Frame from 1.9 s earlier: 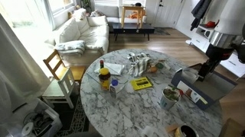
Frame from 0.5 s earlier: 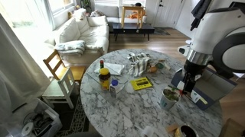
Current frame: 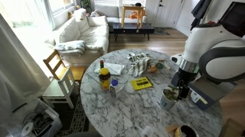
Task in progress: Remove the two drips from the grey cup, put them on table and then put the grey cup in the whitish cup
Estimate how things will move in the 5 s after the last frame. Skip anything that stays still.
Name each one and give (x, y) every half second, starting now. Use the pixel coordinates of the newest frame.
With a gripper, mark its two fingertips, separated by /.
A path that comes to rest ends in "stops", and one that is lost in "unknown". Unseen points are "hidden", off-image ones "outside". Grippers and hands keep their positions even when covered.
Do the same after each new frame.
orange and purple food pouch: (170, 97) (170, 98) (169, 98) (169, 97) (169, 96) (168, 96) (169, 96) (169, 96) (170, 96) (170, 95) (173, 93)
gripper: (178, 87)/(180, 99) (175, 89)/(176, 100) (172, 89)/(173, 101) (171, 93)/(172, 100) (172, 91)/(173, 101) (172, 90)/(173, 102) (171, 89)/(172, 100) (172, 89)/(172, 99) (171, 90)/(172, 97) (171, 91)/(171, 95) (171, 92)/(171, 94)

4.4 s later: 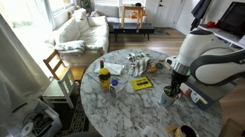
orange and purple food pouch: (170, 96) (173, 94) (175, 92) (178, 89) (179, 90) (169, 101) (160, 108) (155, 111) stops
gripper: (171, 91)/(171, 95) (171, 92)/(171, 94) (174, 88)/(174, 90) (180, 83)/(180, 85) (183, 79)/(185, 83) (171, 94)/(174, 98) (159, 104)/(161, 108) (156, 104)/(157, 108) (154, 99)/(157, 108) (161, 80)/(161, 93) (173, 79)/(172, 90)

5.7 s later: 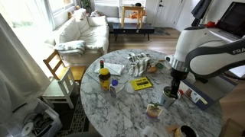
grey cup: (169, 97) (169, 97) (167, 96) (165, 95) stops
green and white food pouch: (170, 96) (169, 96) (168, 94) (167, 90) (167, 84) (165, 85) (161, 91) (159, 97) (157, 102) (156, 105) (156, 106)
gripper: (174, 86)/(172, 96) (173, 92)/(172, 97) (172, 94)/(172, 94) (172, 86)/(172, 86) (176, 79)/(176, 79) (174, 77)/(174, 78) (170, 84)/(170, 84) (165, 90)/(165, 91) (163, 95)/(163, 96) (162, 99)/(162, 99) (161, 97)/(162, 102)

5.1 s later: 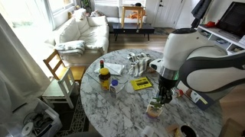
grey cup: (164, 95) (164, 95) (164, 95) (164, 95) (164, 95) (164, 95) (164, 91) (169, 84) (187, 64) (188, 62) (192, 58)
gripper: (160, 95)/(162, 103) (162, 85)/(164, 98) (165, 78)/(165, 90) (167, 75)/(164, 84) (172, 78)/(167, 85) (170, 83)/(166, 88) (168, 83)/(167, 84) (173, 76)/(173, 77) (195, 56)/(194, 56) (195, 55)/(195, 55) (200, 49)/(199, 49)

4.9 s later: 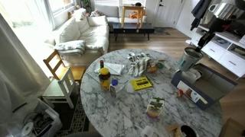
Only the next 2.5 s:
grey cup: (189, 59) (201, 55) (199, 59) (197, 63) (194, 68) (190, 76)
gripper: (197, 52)/(197, 52) (209, 47)/(209, 47) (208, 52)/(207, 52) (204, 55)/(204, 55) (203, 58)/(201, 59) (204, 53)/(198, 55)

